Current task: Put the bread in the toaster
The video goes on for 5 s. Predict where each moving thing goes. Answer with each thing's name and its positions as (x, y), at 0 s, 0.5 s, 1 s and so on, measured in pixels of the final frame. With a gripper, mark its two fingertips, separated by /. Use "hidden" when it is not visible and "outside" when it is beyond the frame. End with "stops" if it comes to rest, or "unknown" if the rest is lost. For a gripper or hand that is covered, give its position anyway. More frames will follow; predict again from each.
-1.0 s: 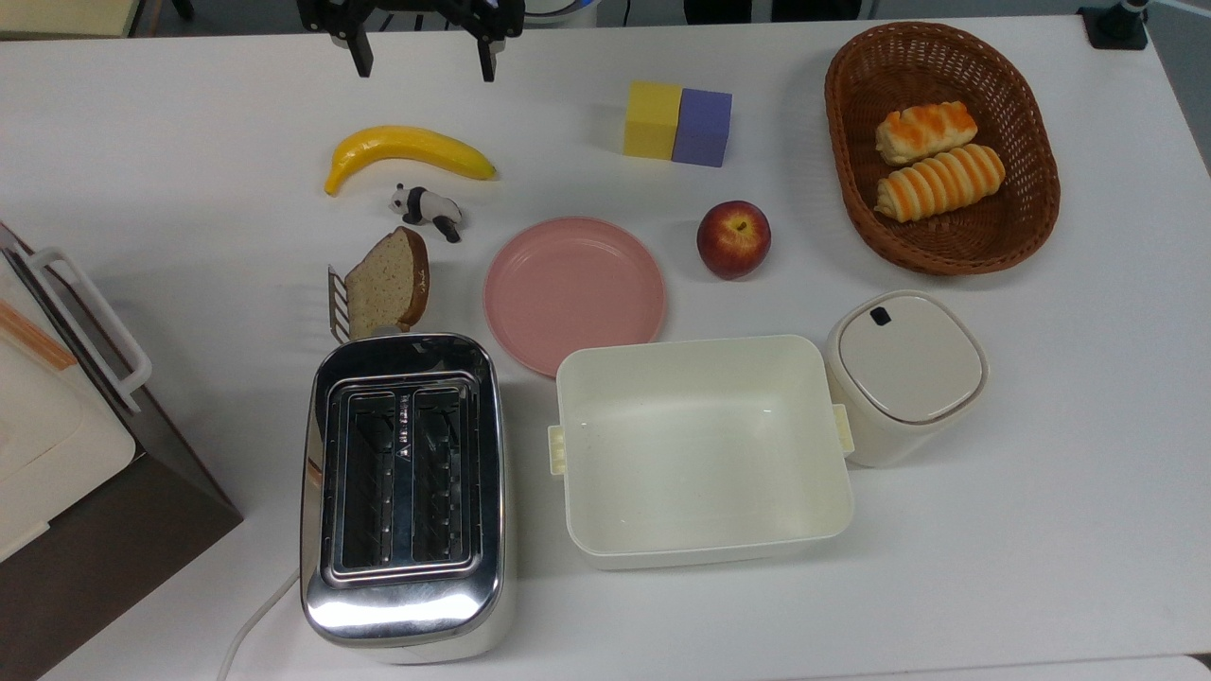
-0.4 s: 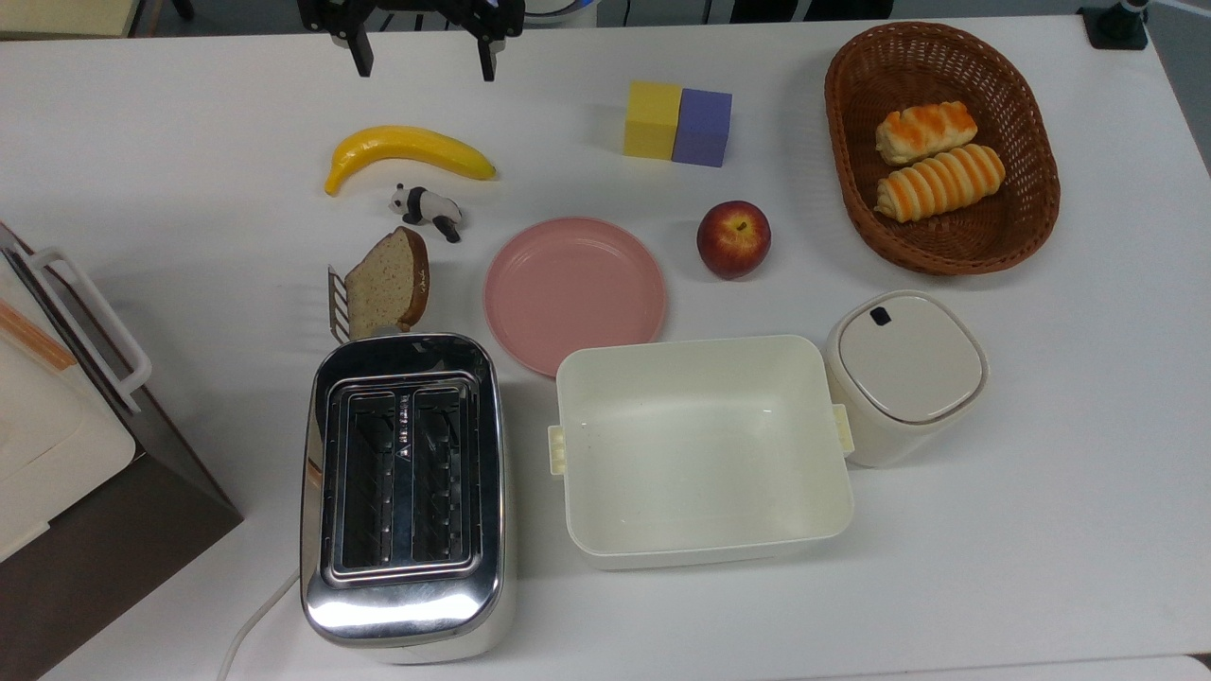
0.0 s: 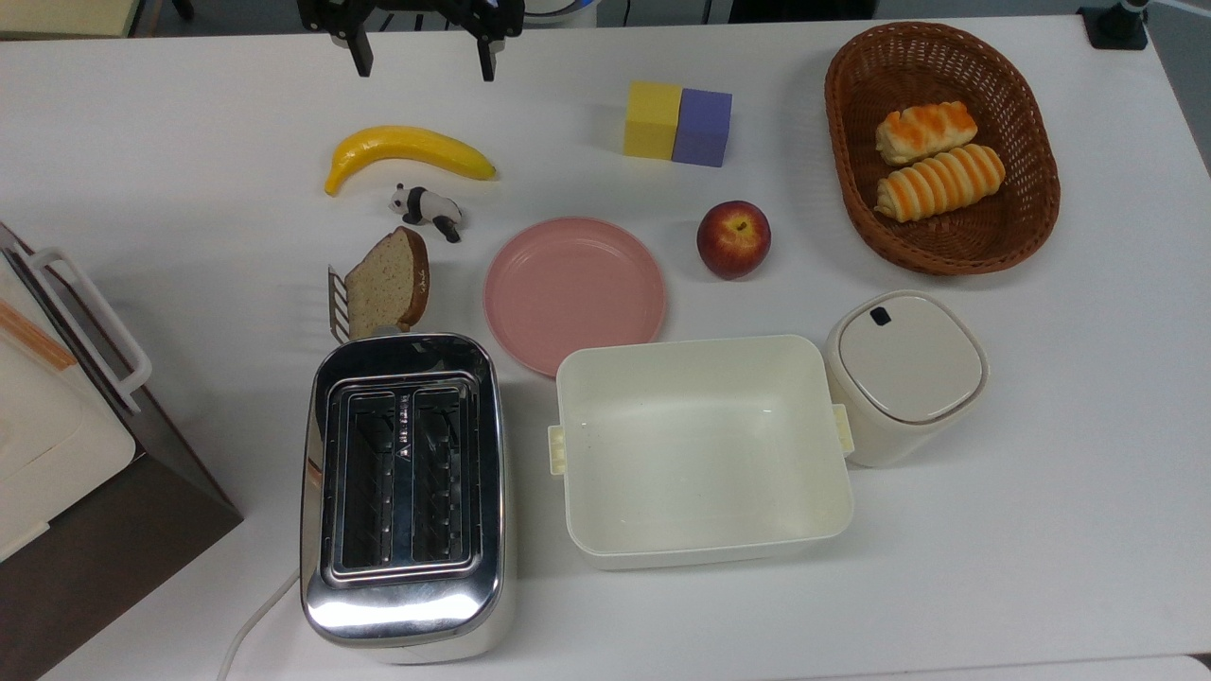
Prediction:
slice of brown bread: (388, 284) (388, 284) (388, 284) (388, 284) (388, 284) (388, 284) (386, 284) (385, 284) (381, 285) (380, 287) (360, 289)
gripper: (372, 68)/(484, 72) (351, 45)/(467, 47) (355, 69)/(468, 84) (349, 93)/(460, 101) (361, 148)/(461, 161) (349, 216)/(439, 233) (340, 229)/(429, 245) (342, 253)/(429, 267) (352, 258)/(421, 269) (383, 265)/(396, 268) (371, 264)/(383, 267)

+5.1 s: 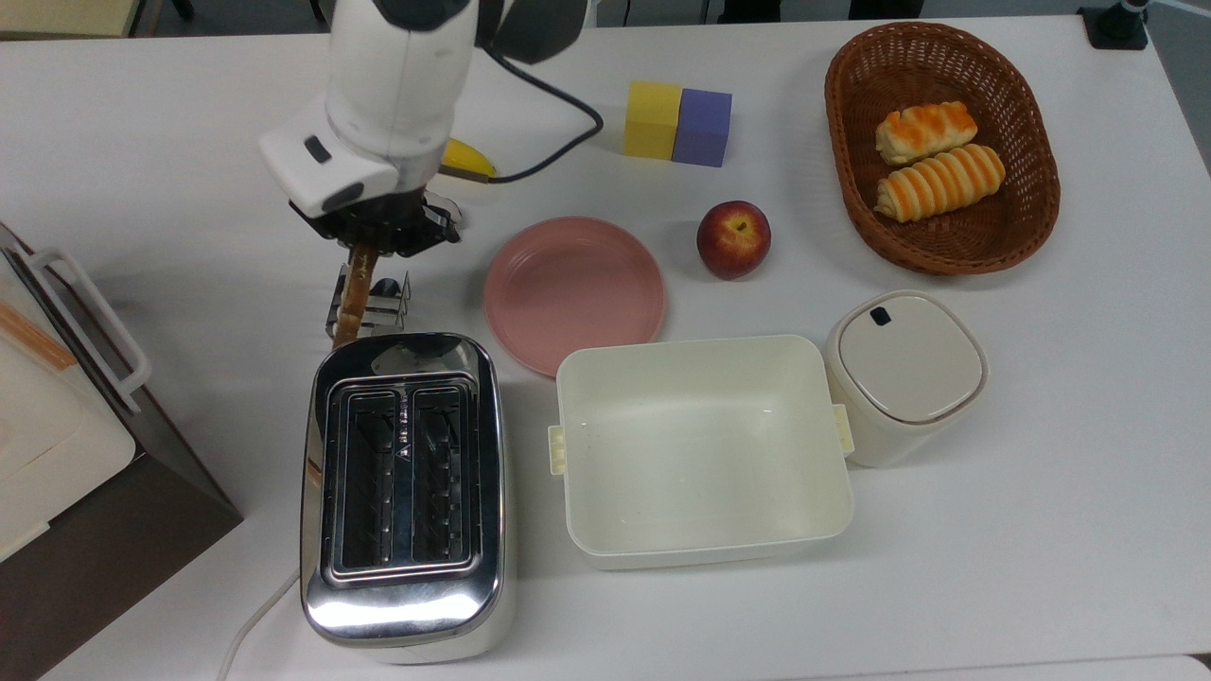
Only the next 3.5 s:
slice of brown bread: (354, 289) (293, 240) (310, 286) (410, 344) (440, 362) (435, 395) (448, 436) (450, 471)
gripper: (359, 257)/(372, 260) (291, 183)/(307, 188) (312, 223)/(329, 228) (419, 291)/(436, 293) (441, 311)/(458, 313) (427, 330)/(443, 332) (418, 335)/(454, 339) (376, 319)/(490, 333)

